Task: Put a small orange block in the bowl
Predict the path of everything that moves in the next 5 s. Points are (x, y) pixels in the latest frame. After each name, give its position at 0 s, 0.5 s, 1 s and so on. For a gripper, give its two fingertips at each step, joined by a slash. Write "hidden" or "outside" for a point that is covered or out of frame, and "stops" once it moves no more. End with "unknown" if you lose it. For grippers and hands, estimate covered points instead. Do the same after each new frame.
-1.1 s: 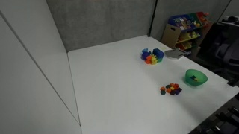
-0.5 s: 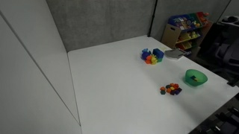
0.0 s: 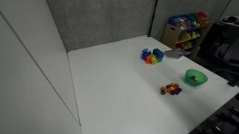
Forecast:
gripper: outside (227, 35)/(223, 39) (203, 51)/(195, 55) (200, 54)/(193, 58) (189, 62)/(182, 67) (176, 72)/(168, 76) (169, 79)/(160, 82) (166, 84)/(158, 87) (165, 86)/(157, 90) (164, 88)/(157, 90) (162, 88)/(160, 89)

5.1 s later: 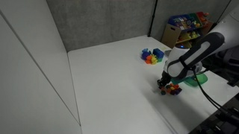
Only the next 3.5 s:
small orange block: (162, 88) (170, 77) (187, 71) (197, 73) (193, 78) stops
gripper: (163, 87)/(160, 88) (171, 76)/(168, 77) (190, 71)/(187, 71) (204, 71)/(198, 71) (205, 67)/(195, 67) (205, 59)/(196, 62) (213, 47)/(204, 51) unknown

